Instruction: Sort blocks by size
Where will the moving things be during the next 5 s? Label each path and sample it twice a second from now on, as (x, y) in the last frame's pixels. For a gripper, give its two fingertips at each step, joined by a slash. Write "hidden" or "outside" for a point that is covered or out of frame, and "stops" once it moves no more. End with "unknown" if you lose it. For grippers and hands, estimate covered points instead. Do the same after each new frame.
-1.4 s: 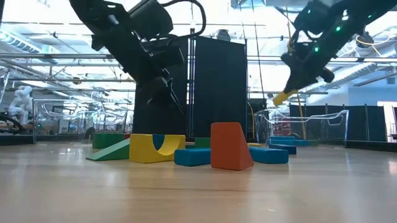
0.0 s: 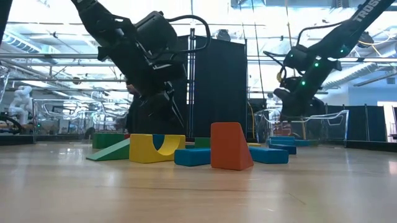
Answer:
red rectangular block: (196, 144) (196, 144) (196, 144) (196, 144) (196, 144) (196, 144) (196, 144) (201, 140) (224, 121) (230, 103) (235, 85)
robot's left gripper: (183, 115)/(184, 121) (186, 123)/(183, 127) (187, 129)/(182, 134) (188, 128)/(183, 131) (192, 128)/(186, 130) (190, 146)/(184, 147) (190, 144)/(187, 145) (200, 140)/(199, 140) (216, 117)/(216, 112) (223, 100)/(221, 92) (229, 86)/(226, 78)
robot's right gripper: (281, 120)/(287, 121) (271, 78)/(276, 82) (266, 64)/(269, 70) (261, 52)/(263, 60) (258, 41)/(259, 50) (256, 41)/(258, 50) (257, 41)/(258, 50) (263, 59)/(266, 65) (272, 70)/(270, 73) (256, 73)/(247, 70) (247, 73)/(240, 69)

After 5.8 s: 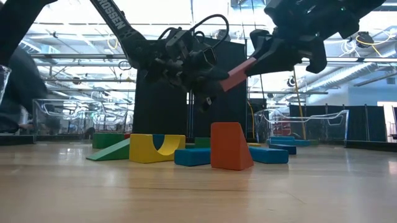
red rectangular block: (238, 75) (238, 74) (237, 74) (249, 72) (261, 69) (280, 81) (289, 105) (288, 120) (287, 125) (288, 128) (286, 129)
robot's left gripper: (231, 79)/(228, 70) (232, 77)/(228, 68) (238, 75)/(232, 64) (227, 85)/(222, 69) (215, 84)/(215, 76) (212, 88)/(213, 81) (212, 88)/(213, 81) (212, 88)/(213, 81) (212, 88)/(213, 81) (204, 97)/(207, 93) (203, 98)/(206, 94)
robot's right gripper: (245, 72)/(242, 70) (245, 71)/(242, 70) (245, 70)/(243, 69) (251, 72)/(250, 72) (267, 63)/(268, 63) (285, 74)/(287, 74) (293, 101)/(295, 101) (289, 117)/(292, 117) (287, 120)/(290, 120) (286, 120)/(290, 119) (283, 118)/(287, 118)

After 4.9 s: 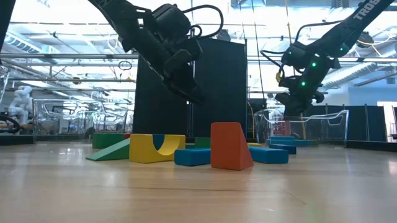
dark green rectangular block: (200, 147) (200, 147) (200, 147) (200, 147) (200, 147) (200, 147) (200, 147) (200, 147) (206, 140) (213, 134) (225, 114)
robot's left gripper: (203, 98)/(206, 94) (204, 98)/(206, 94) (203, 98)/(206, 95) (202, 98)/(206, 95) (204, 97)/(206, 95) (209, 112)/(208, 112) (215, 117)/(214, 120) (209, 142)/(208, 146) (208, 144)/(208, 146) (208, 144)/(207, 144) (222, 110)/(221, 106)
robot's right gripper: (285, 119)/(289, 118) (291, 121)/(292, 121) (281, 117)/(282, 117) (299, 122)/(299, 122) (289, 104)/(289, 104) (268, 87)/(268, 87) (256, 75)/(256, 75) (255, 74)/(255, 74) (258, 79)/(258, 80) (262, 90)/(262, 91) (267, 84)/(267, 84)

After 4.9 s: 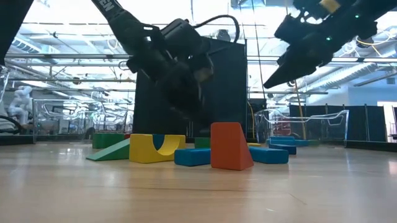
dark green rectangular block: (218, 128) (231, 97) (233, 90) (237, 81) (237, 81) (236, 82) (238, 82) (252, 81) (265, 80) (278, 90) (289, 103)
robot's left gripper: (217, 120)/(216, 118) (227, 95)/(226, 89) (229, 88)/(228, 81) (233, 80)/(232, 72) (233, 80)/(232, 71) (233, 77)/(232, 68) (239, 71)/(236, 58) (239, 64)/(234, 46) (216, 65)/(216, 54) (197, 89)/(201, 85) (198, 88)/(202, 84)
robot's right gripper: (266, 86)/(265, 86) (271, 65)/(269, 65) (266, 65)/(254, 60) (251, 81)/(243, 74) (243, 82)/(239, 78) (241, 81)/(239, 79) (247, 82)/(245, 79) (258, 84)/(257, 82) (268, 79)/(267, 77) (284, 91)/(285, 90) (293, 101)/(295, 101)

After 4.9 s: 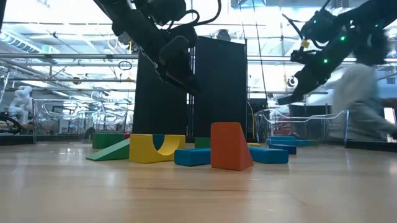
dark green rectangular block: (290, 100) (288, 116) (287, 125) hidden hidden hidden hidden hidden hidden hidden hidden
robot's left gripper: (198, 88)/(202, 84) (198, 88)/(202, 84) (198, 88)/(202, 84) (198, 88)/(201, 85) (198, 90)/(200, 87) (211, 88)/(213, 86) (229, 107)/(234, 107) (238, 116)/(249, 113) (241, 117)/(259, 110) (235, 117)/(257, 110) (241, 124)/(266, 120)
robot's right gripper: (292, 98)/(294, 98) (288, 116)/(290, 115) (287, 127)/(290, 127) (287, 124)/(290, 123) (289, 97)/(293, 98) (284, 79)/(287, 82) (281, 75)/(282, 80) (285, 85)/(288, 88) (282, 80)/(285, 83) (281, 78)/(284, 82) (278, 75)/(281, 78)

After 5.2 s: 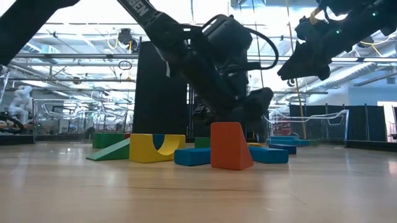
yellow rectangular block: (249, 146) (249, 146) (249, 146) (246, 142) (241, 130) (236, 119) (229, 89) (229, 73) stops
robot's left gripper: (239, 129)/(265, 126) (234, 142)/(258, 143) (234, 140)/(251, 141) (235, 142)/(248, 142) (238, 142)/(245, 142) (227, 111)/(232, 111) (213, 73)/(216, 68) (217, 68)/(218, 62) stops
robot's right gripper: (279, 74)/(282, 78) (279, 74)/(282, 78) (279, 75)/(282, 79) (279, 75)/(282, 79) (279, 75)/(282, 79) (280, 76)/(283, 79) (273, 68)/(270, 69) (251, 75)/(247, 70) (240, 76)/(236, 70) (238, 70)/(236, 66) (238, 70)/(236, 68)

